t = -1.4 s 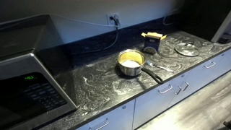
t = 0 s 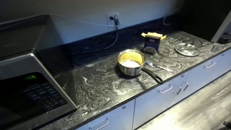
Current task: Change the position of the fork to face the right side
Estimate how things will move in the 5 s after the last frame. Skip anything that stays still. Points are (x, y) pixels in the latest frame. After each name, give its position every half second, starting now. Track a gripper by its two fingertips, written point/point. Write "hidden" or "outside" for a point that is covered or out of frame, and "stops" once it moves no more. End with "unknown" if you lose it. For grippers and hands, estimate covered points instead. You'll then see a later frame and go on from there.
silver fork: (160, 67) (160, 67) (160, 67) (160, 67) (160, 67) (160, 67) (160, 67) (160, 67) (161, 65) (168, 60) (176, 55)
gripper: outside (212, 51)/(205, 64) (203, 51)/(197, 64) (182, 56)/(176, 65) (164, 57)/(158, 65) (160, 56)/(155, 63) (160, 59)/(154, 65) (158, 61)/(154, 66) (157, 61)/(155, 63) (163, 56)/(161, 57) (180, 51)/(176, 51)

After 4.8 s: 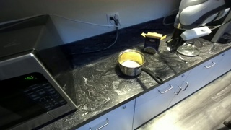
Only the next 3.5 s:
silver fork: (177, 55) (175, 55) (173, 56) (170, 58) (169, 60) stops
gripper: (174, 51)/(171, 52) (180, 53)/(176, 53) (177, 58)/(173, 57) (173, 57)/(170, 55) (174, 58)/(171, 55) (177, 57)/(168, 52) (194, 47)/(178, 43) (208, 36)/(191, 36)

